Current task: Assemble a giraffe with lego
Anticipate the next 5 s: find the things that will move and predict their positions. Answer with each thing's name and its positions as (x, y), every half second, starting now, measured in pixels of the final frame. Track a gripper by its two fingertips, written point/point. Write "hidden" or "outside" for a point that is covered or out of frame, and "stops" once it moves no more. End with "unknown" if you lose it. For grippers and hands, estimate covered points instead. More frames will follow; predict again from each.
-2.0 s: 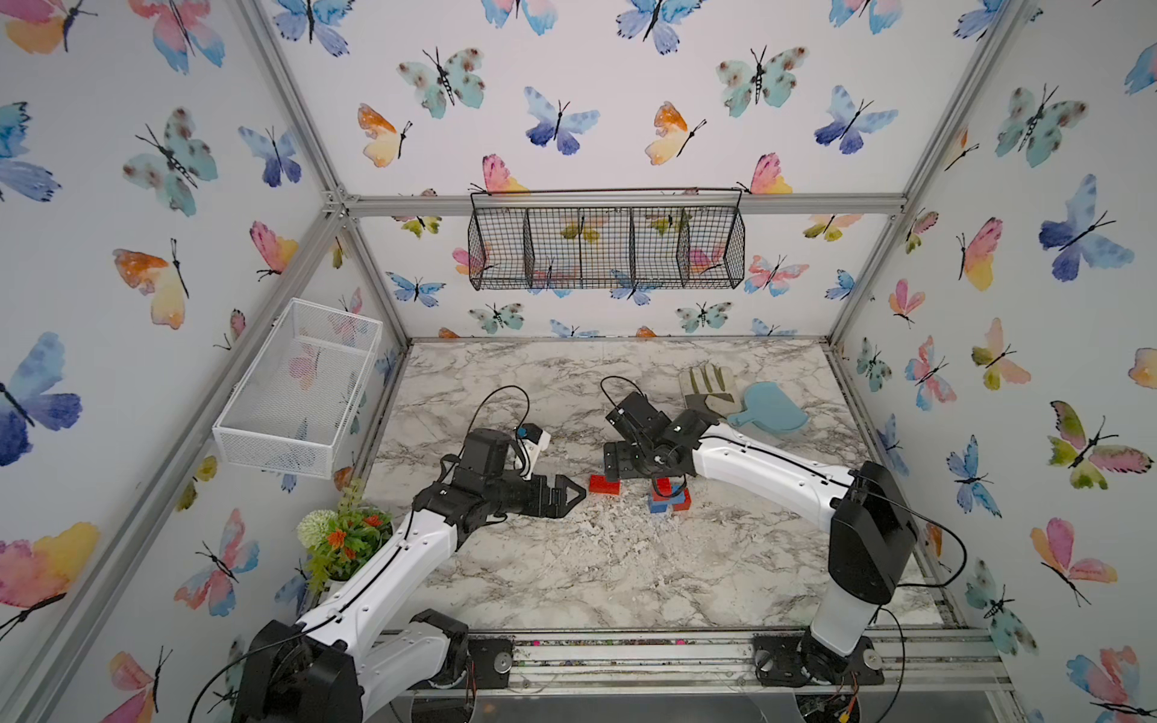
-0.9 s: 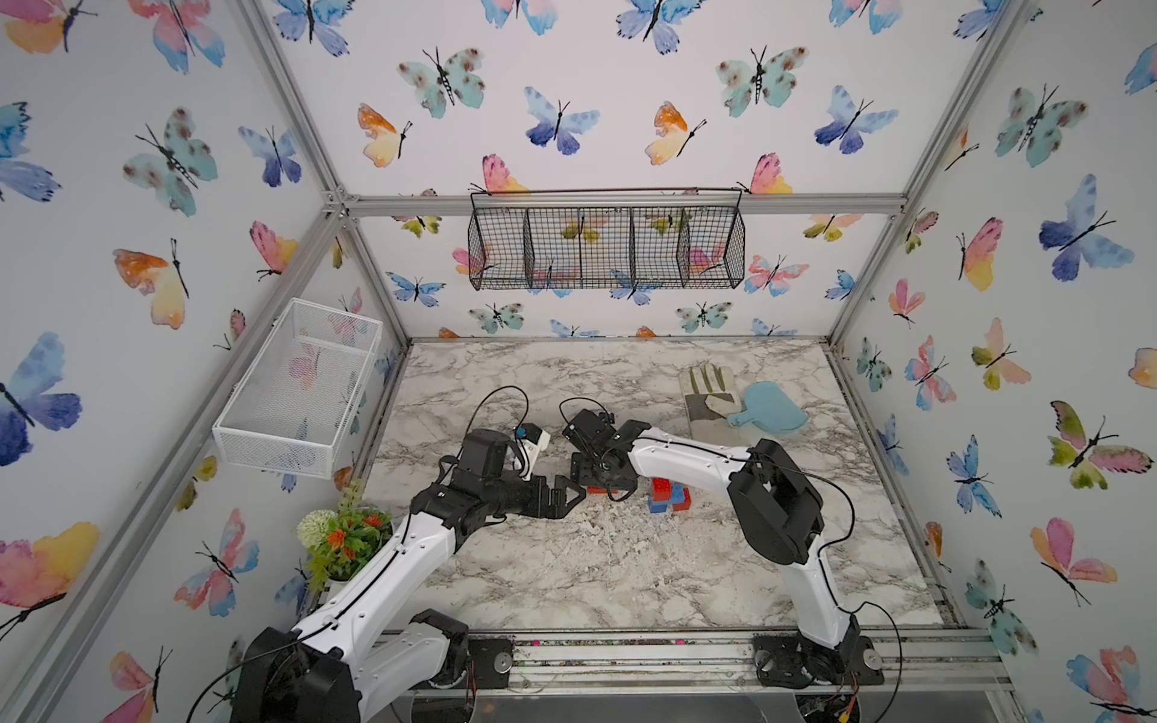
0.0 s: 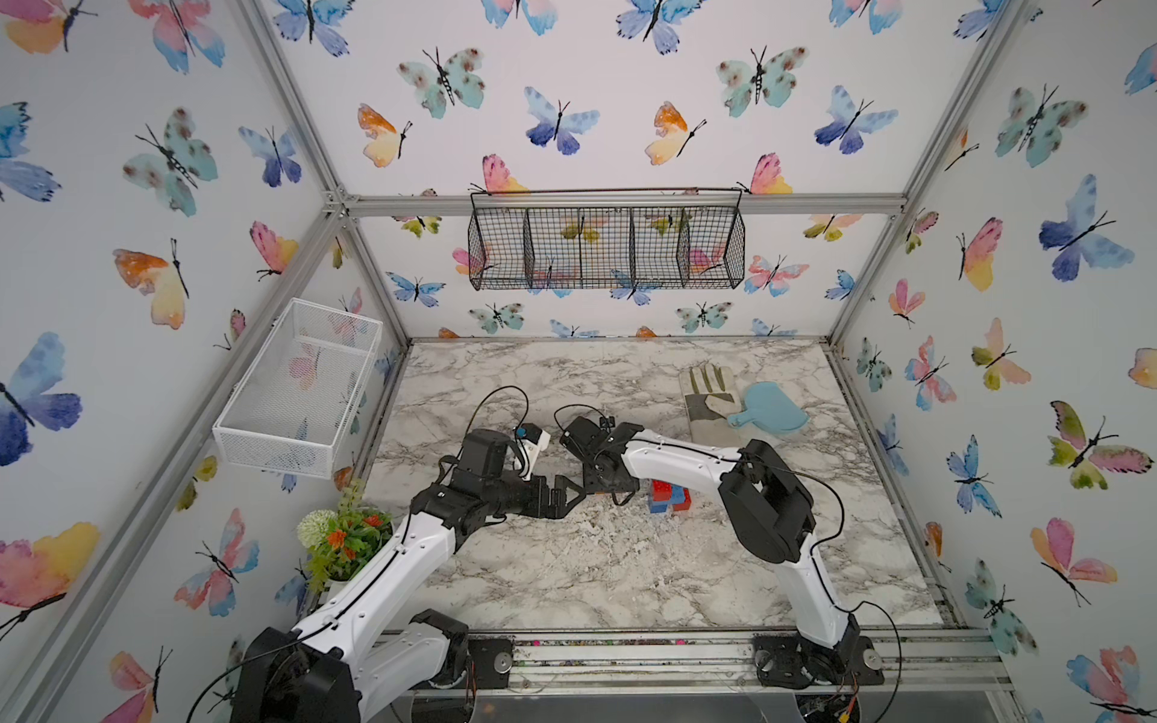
red lego brick: (604, 484) hidden hidden hidden (650, 488) stops
right gripper: (595, 492)/(595, 477) (598, 490)/(598, 475) (606, 473)/(606, 459) (622, 481)/(622, 467) (637, 492)/(637, 477) (641, 492)/(641, 477) stops

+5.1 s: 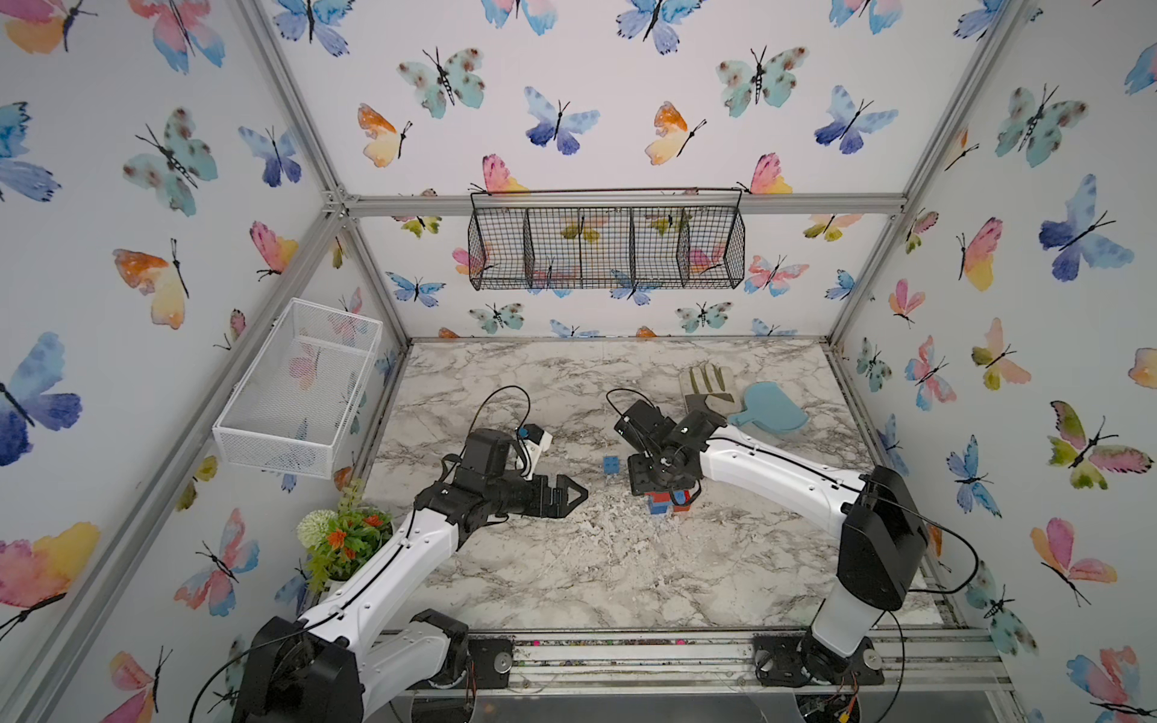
right gripper: (647, 493)/(647, 479) (640, 490)/(638, 468) (620, 470)/(616, 443) (604, 465)/(601, 439) (603, 471)/(600, 447) (603, 473)/(600, 452) (602, 474)/(600, 456) (602, 474)/(600, 457) (602, 474)/(600, 457) (603, 467)/(601, 452) (613, 456)/(611, 442)

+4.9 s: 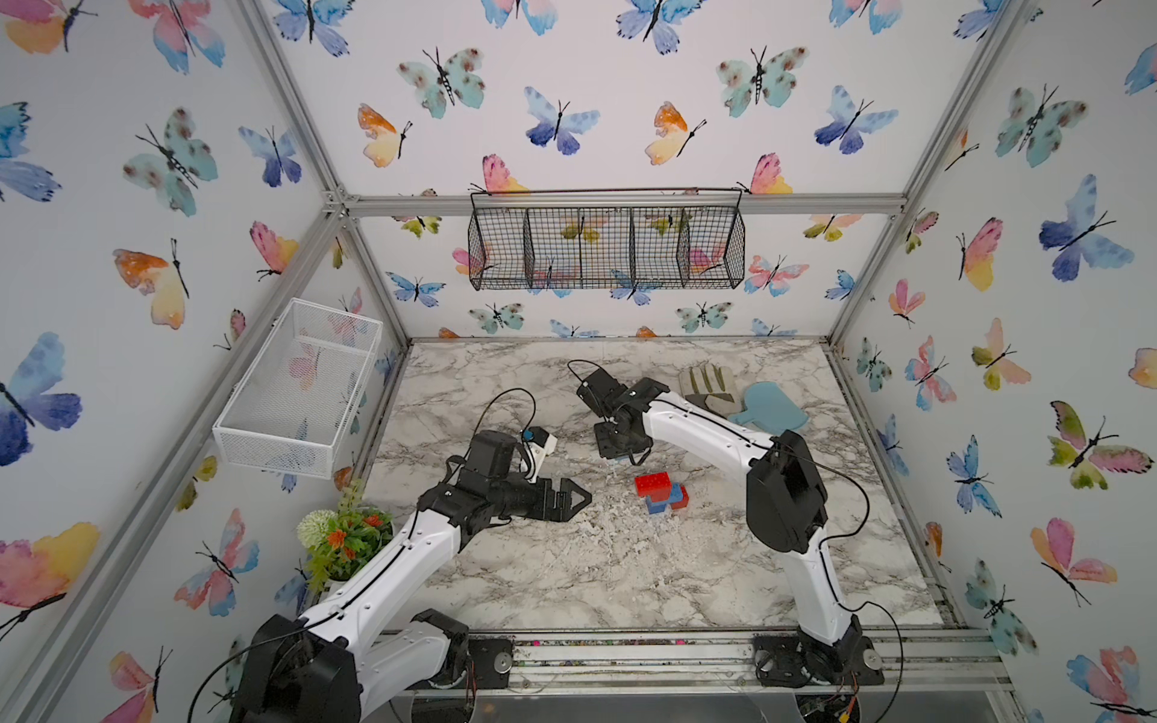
right gripper: (607, 457)/(606, 443) (634, 452)/(633, 437) (658, 479)/(654, 465) (657, 485)/(654, 470) stops

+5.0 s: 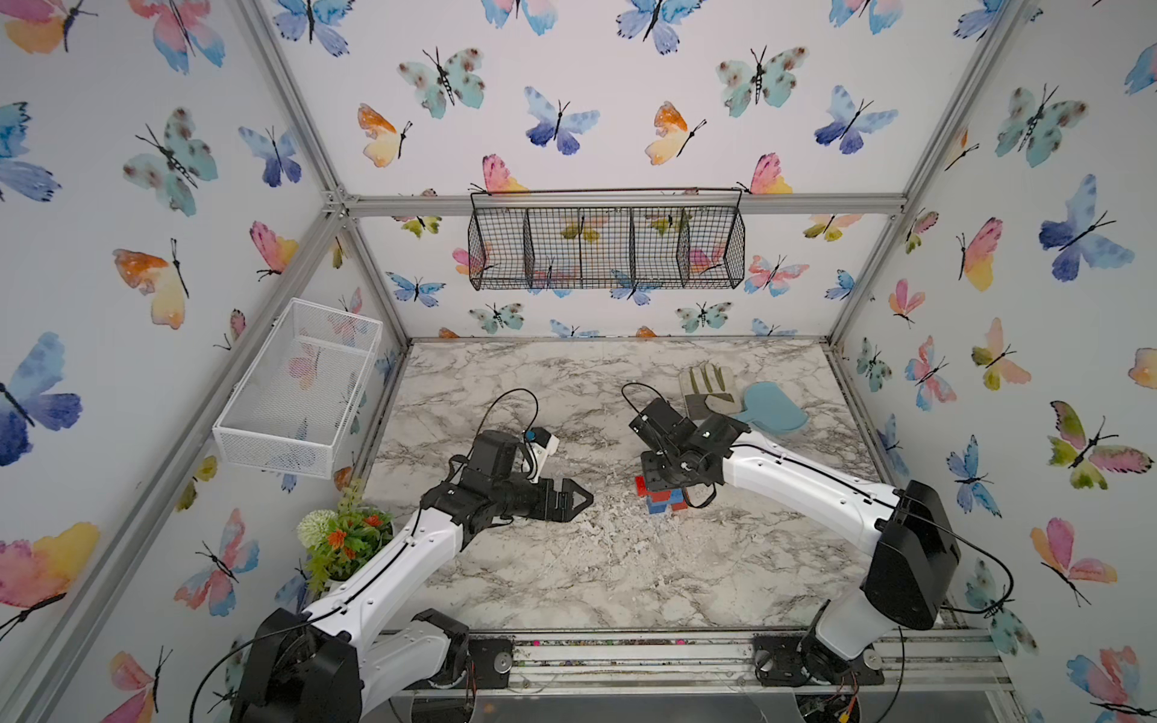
right gripper: (658, 490)/(654, 475) (660, 490)/(656, 475) (658, 491)/(654, 466) (669, 510)/(663, 478) (671, 535)/(665, 504) (662, 545)/(657, 516) (659, 536)/(660, 507) (656, 526)/(663, 500) (657, 517)/(669, 497) (658, 512)/(669, 495) (657, 503)/(668, 487)

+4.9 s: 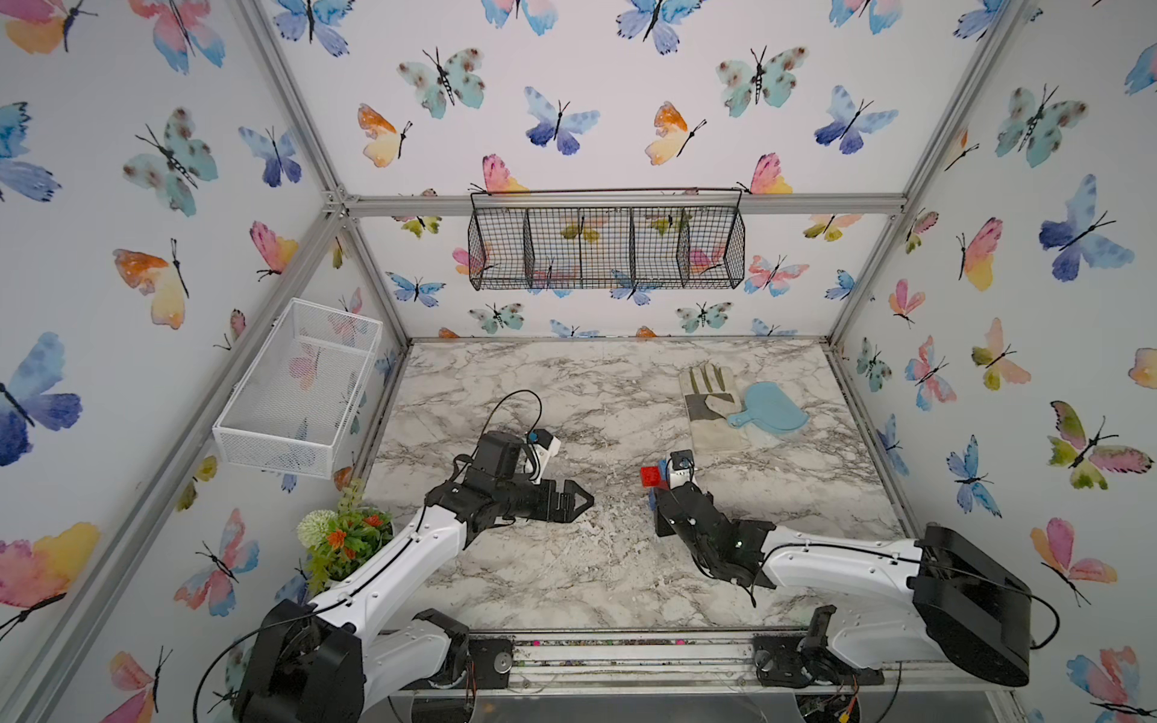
red lego brick: (658, 475) (647, 458) (636, 447) (638, 441) (644, 447) (648, 463) (653, 492) (657, 509) (658, 519) stops
small blue lego brick: (667, 470) hidden hidden hidden hidden hidden hidden hidden hidden hidden (663, 508)
red and blue lego assembly: (669, 492) hidden (660, 477) (665, 472) (670, 478) (674, 496) (680, 525) (684, 543) (685, 552) stops
right gripper: (660, 508)/(671, 492) (650, 491)/(659, 475) (641, 478)/(650, 463) (643, 465)/(658, 457) (649, 466)/(667, 461) (654, 480)/(674, 476) (659, 510)/(679, 504) (663, 528)/(683, 524) (663, 536)/(683, 532) (662, 531)/(693, 527) (676, 511)/(716, 505)

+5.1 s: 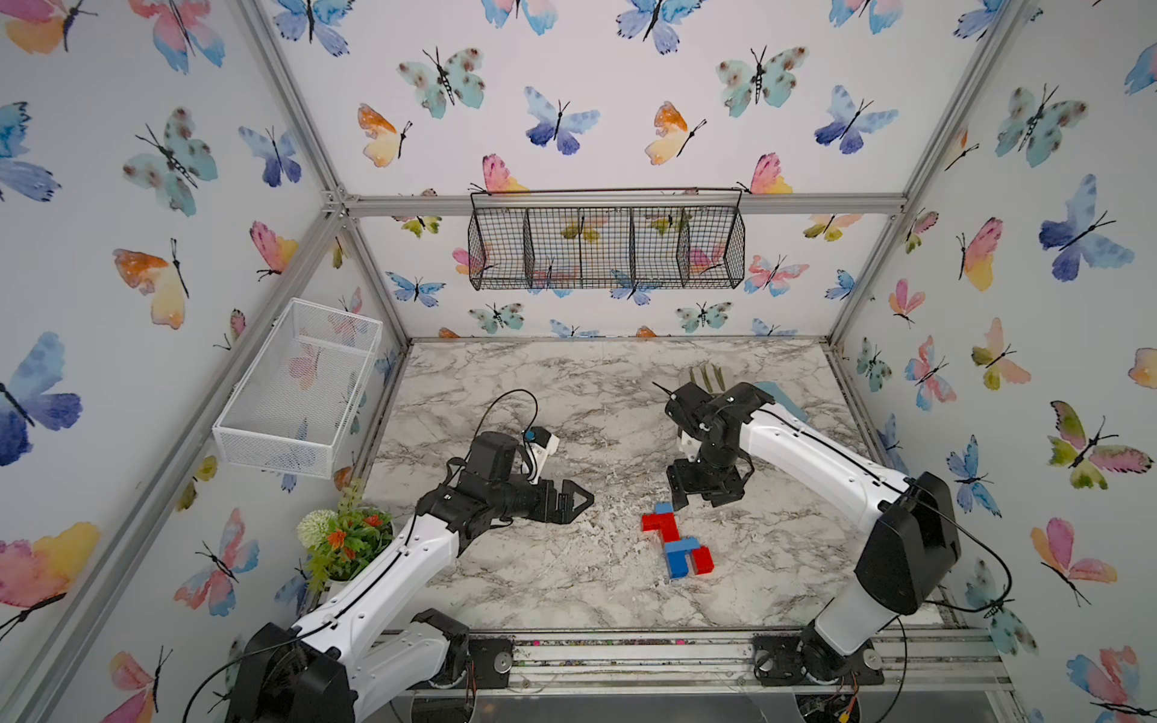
red and blue lego assembly: (685, 553) (685, 553) (685, 553) hidden hidden hidden (663, 537) stops
left gripper: (595, 497)/(591, 501) (593, 497)/(589, 501) (590, 494)/(586, 497) (589, 493)/(586, 497) (589, 495)/(586, 499) (589, 495)/(586, 499) (589, 495)/(586, 499) (580, 474)/(576, 481) (538, 442)/(534, 465) (500, 446)/(502, 476) (497, 450)/(499, 483)
right gripper: (678, 508)/(720, 502) (681, 560)/(699, 548) (682, 593)/(691, 570) (666, 586)/(679, 564) (648, 574)/(663, 552) (636, 565)/(645, 540) (630, 553)/(637, 527) (639, 525)/(637, 491) (701, 482)/(699, 448) (743, 470)/(747, 436) (745, 483)/(748, 448)

